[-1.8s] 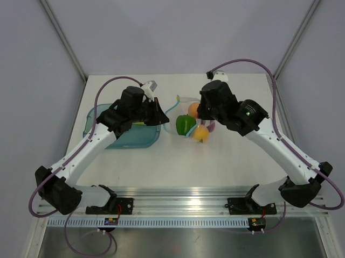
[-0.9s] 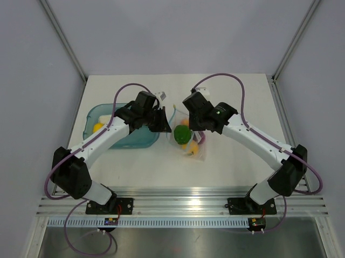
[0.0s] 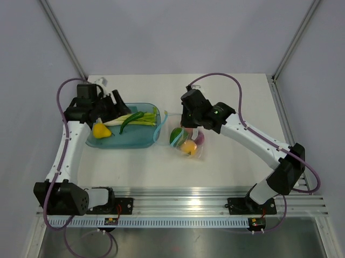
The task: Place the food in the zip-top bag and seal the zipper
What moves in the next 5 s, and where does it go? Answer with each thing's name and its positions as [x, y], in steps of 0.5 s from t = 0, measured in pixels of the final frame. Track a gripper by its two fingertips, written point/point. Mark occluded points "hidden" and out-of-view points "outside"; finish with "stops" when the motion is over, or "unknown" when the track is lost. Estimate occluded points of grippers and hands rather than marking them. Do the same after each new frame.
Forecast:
yellow pear: [101, 131] [101, 131] [101, 131] [102, 132] [102, 132] [106, 122] [141, 124] [165, 133] [167, 140] stops
robot's left gripper: [119, 116]/[132, 111] [95, 135]/[108, 124] [93, 137]/[105, 125] [94, 139]/[104, 127] [96, 139]/[104, 128] [98, 129]/[108, 119] [131, 125]/[144, 119] [156, 131]/[171, 127] [154, 124]/[168, 121] [127, 124]/[142, 123] [124, 117]/[140, 121]

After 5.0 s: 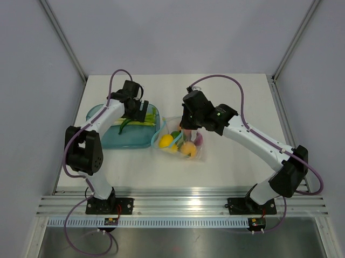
yellow pear: [168, 142] [168, 142] [168, 142] [168, 143] [169, 143] [169, 144] [171, 144] [171, 144] [169, 145] [171, 149] [167, 150]
green chili pepper: [130, 119] [130, 119] [132, 121] [131, 116] [141, 118] [155, 126] [162, 128] [163, 122] [170, 132] [173, 137] [175, 140]
robot's left gripper: [125, 117]/[140, 121] [125, 117]/[140, 121] [131, 120]/[136, 121] [129, 118]/[134, 119] [134, 115]/[139, 116] [153, 130]/[157, 131] [163, 131]/[166, 132] [161, 121]/[164, 123] [168, 132]/[171, 134] [171, 137]/[174, 139] [174, 139]/[176, 141]

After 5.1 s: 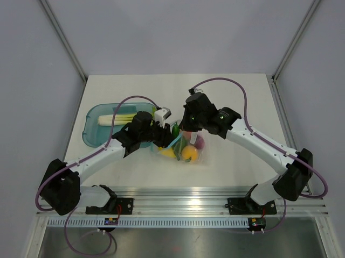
clear zip-top bag with blue zipper: [181, 142] [179, 144] [181, 142] [180, 142] [181, 142] [185, 129] [183, 129] [182, 130] [181, 129] [179, 127] [186, 133]
yellow pear: [166, 150] [163, 152] [169, 151] [168, 149] [169, 149] [181, 137] [186, 135] [186, 135] [185, 135] [184, 132] [194, 135]
green chili pepper: [176, 140] [176, 143] [183, 144] [182, 144] [183, 144] [186, 133] [184, 127] [183, 127] [183, 126] [182, 125] [188, 128]
green bell pepper: [180, 145] [177, 146] [180, 145] [179, 144] [179, 144] [175, 133] [172, 134] [171, 134] [170, 134] [170, 132] [181, 140]
orange with green leaf: [189, 153] [187, 156] [191, 153] [190, 154] [191, 153] [185, 147] [180, 147] [179, 147] [178, 146] [179, 144] [195, 146]
peach: [187, 133] [186, 135] [183, 132] [183, 132] [183, 131] [177, 122] [173, 123] [172, 124] [172, 123] [172, 122] [177, 130]
robot's left gripper: [173, 140]/[176, 142] [173, 142]/[176, 144] [163, 133]/[176, 142] [148, 137]/[165, 142] [157, 140]/[162, 141] [171, 126]/[171, 126] [175, 123]/[175, 123] [174, 124]/[174, 123] [173, 124]/[173, 124] [168, 124]/[176, 123] [155, 109]/[166, 112]
robot's right gripper: [180, 126]/[180, 126] [180, 126]/[180, 126] [181, 126]/[181, 126] [181, 126]/[181, 126] [182, 126]/[182, 126] [192, 111]/[198, 111] [201, 133]/[210, 131] [200, 149]/[207, 145] [189, 144]/[194, 140] [191, 136]/[191, 136] [201, 136]/[201, 136]

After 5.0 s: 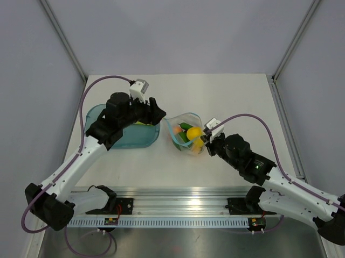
orange with green leaf: [196, 146] [198, 144] [199, 143] [199, 141] [199, 140] [198, 140] [196, 142] [194, 143] [193, 143] [193, 143] [193, 148]
peach: [178, 130] [177, 130] [177, 131] [176, 131] [176, 132] [174, 132] [172, 132] [169, 133] stops
robot's left gripper: [154, 109]/[166, 113] [151, 120]/[159, 130] [162, 119]/[166, 129] [166, 125]/[168, 131] [167, 128]/[167, 129] [167, 126]/[167, 126] [164, 122]/[164, 122] stops
robot's right gripper: [202, 136]/[202, 136] [208, 134]/[208, 134] [207, 134]/[207, 134] [205, 133]/[205, 133] [204, 132]/[204, 132] [202, 128]/[208, 123] [173, 118]/[175, 112] [166, 127]/[167, 122] [162, 125]/[163, 121] [162, 123]/[162, 123] [168, 124]/[168, 124]

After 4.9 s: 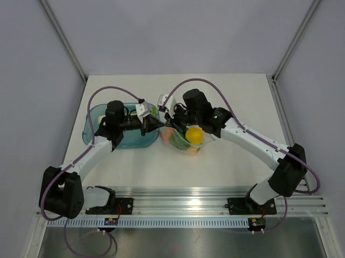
clear zip-top bag with blue zipper: [187, 137] [192, 139] [197, 142] [198, 141] [197, 140] [197, 140] [197, 140] [197, 140] [197, 141] [194, 140] [190, 137]
yellow pear: [194, 136] [201, 141] [207, 147] [207, 146] [206, 145] [205, 145] [205, 145] [205, 145] [206, 146] [203, 145] [198, 140]
green chili pepper: [187, 131] [195, 138] [204, 146] [204, 145] [203, 144] [203, 144] [203, 144] [203, 144] [202, 143] [200, 141] [194, 137]
green bell pepper: [180, 140] [187, 143] [194, 145] [194, 145] [193, 144] [193, 144] [192, 144] [192, 144] [192, 144] [190, 142] [184, 137]
orange with green leaf: [192, 148] [200, 152] [207, 156] [208, 156] [206, 155] [206, 155] [206, 154] [206, 154] [205, 155] [202, 153] [195, 151]
peach: [167, 134] [177, 136] [188, 137] [188, 137] [187, 135] [187, 135] [187, 135] [187, 135] [186, 137] [184, 135] [177, 131]
robot's left gripper: [164, 123]/[164, 123] [161, 118]/[161, 118] [152, 108]/[152, 108] [161, 110]/[162, 111] [155, 108]/[169, 115] [159, 115]/[172, 127] [176, 117]/[180, 137] [190, 127]/[191, 138] [192, 132]/[192, 132] [188, 129]/[188, 129] [186, 124]/[186, 124]
robot's right gripper: [166, 124]/[166, 124] [185, 128]/[185, 128] [211, 141]/[211, 141] [212, 145]/[212, 145] [211, 144]/[211, 144] stops

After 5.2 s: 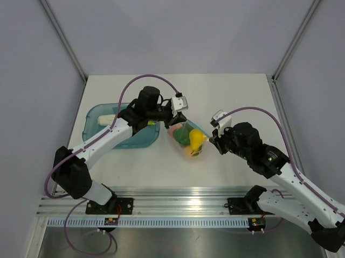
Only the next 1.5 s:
clear zip-top bag with blue zipper: [188, 137] [194, 132] [202, 130] [205, 128]
yellow pear: [196, 139] [200, 137] [205, 137] [206, 138]
green chili pepper: [192, 135] [200, 132] [209, 132] [212, 132]
green bell pepper: [182, 135] [191, 131] [202, 128] [206, 127]
orange with green leaf: [193, 150] [204, 142] [217, 136] [223, 134]
peach: [175, 130] [189, 122] [205, 115] [212, 112]
robot's left gripper: [186, 119]/[186, 119] [196, 85]/[203, 99] [170, 85]/[184, 100] [133, 116]/[153, 121]
robot's right gripper: [211, 138]/[211, 138] [216, 116]/[221, 113] [217, 125]/[238, 120] [233, 116]/[253, 123]

